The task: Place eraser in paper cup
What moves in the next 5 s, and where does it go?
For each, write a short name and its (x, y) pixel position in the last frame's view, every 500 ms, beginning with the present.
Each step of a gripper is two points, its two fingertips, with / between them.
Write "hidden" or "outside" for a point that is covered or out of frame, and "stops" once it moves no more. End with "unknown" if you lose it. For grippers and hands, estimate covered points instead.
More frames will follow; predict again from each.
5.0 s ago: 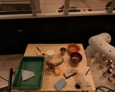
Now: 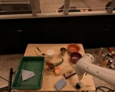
robot's right gripper: (80, 80)/(72, 67) (79, 79)/(71, 67) (77, 78)/(70, 67) (77, 78)/(69, 67) (76, 78)/(68, 68) (76, 78)/(68, 68) (77, 78)/(68, 68) (77, 78)/(67, 68) (77, 78)/(67, 69) stops

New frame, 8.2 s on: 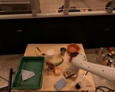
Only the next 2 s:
robot's right gripper: (77, 76)/(66, 71) (74, 74)/(70, 72) (73, 73)/(72, 72) (73, 71)/(72, 71) (72, 68)/(71, 68)

